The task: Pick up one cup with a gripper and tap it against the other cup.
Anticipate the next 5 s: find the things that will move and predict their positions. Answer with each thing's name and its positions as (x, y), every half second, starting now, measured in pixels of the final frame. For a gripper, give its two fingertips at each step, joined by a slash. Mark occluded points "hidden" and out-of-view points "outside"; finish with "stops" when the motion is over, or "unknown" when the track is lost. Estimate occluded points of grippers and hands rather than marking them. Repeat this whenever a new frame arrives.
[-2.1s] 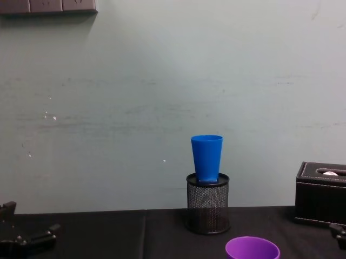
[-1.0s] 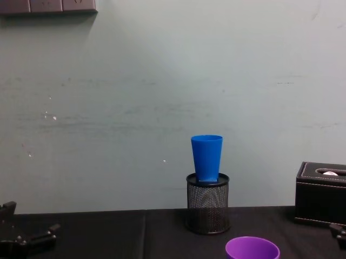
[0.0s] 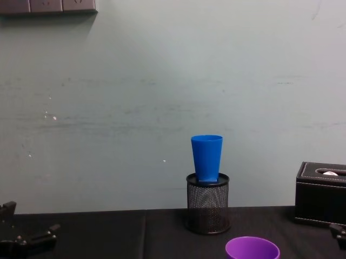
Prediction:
purple plastic cup: (252, 250) (252, 250) (252, 250) (252, 250) (252, 250) (251, 250) (252, 250) (251, 250) (251, 250) (242, 223) (233, 195)
robot's right gripper: (333, 231)/outside (338, 228)/outside outside outside outside outside/(266, 256) outside/(257, 246) outside/(255, 248) outside/(251, 250) (232, 256)/(253, 239) (216, 192)/(237, 180)

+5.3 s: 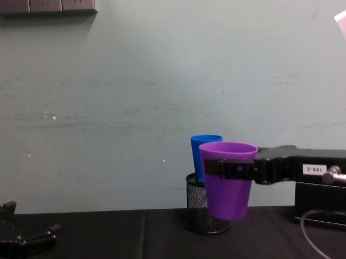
purple plastic cup: (228, 179) (229, 173) stops

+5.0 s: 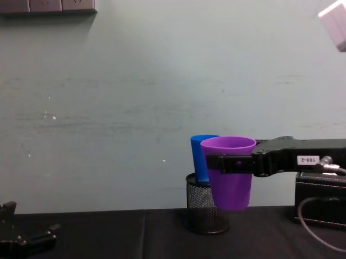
purple plastic cup: (229, 172) (218, 159) (212, 148) (210, 139) (211, 137) (211, 135) (212, 134) (212, 133) (212, 133) (211, 131) (211, 130)
robot's right gripper: (209, 162)/(230, 150) (199, 147)/(221, 140) (194, 136)/(218, 131) (193, 128)/(217, 124) (196, 123)/(219, 120) (195, 123)/(218, 121) (195, 123)/(219, 120) (196, 122)/(220, 119) (196, 121)/(219, 119) (195, 121)/(219, 118) (195, 118)/(218, 115)

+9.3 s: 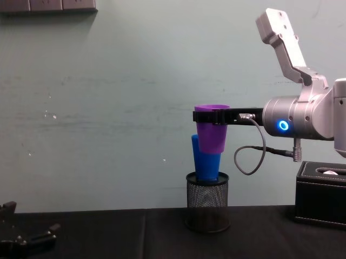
purple plastic cup: (212, 128) (212, 130) (215, 132) (222, 144) (232, 171) (237, 198) (238, 218) (238, 229) (239, 238) (239, 243) (239, 247)
robot's right gripper: (196, 117)/(219, 114) (194, 116)/(217, 114) (200, 120)/(221, 118) (203, 132)/(223, 126) (216, 162)/(232, 153) (219, 189)/(235, 176) (220, 212)/(235, 196) (220, 231)/(235, 211) (222, 246)/(236, 226) (223, 255)/(236, 233) outside/(234, 246)

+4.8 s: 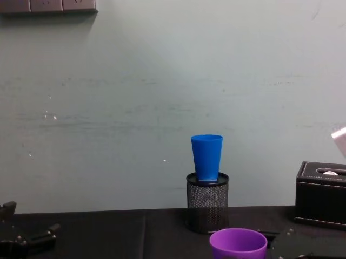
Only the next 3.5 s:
robot's right gripper: outside/(235, 242) outside/(232, 248) outside/(236, 244) (218, 225)/(238, 203) (251, 203)/(286, 187) (260, 197)/(296, 182) stops

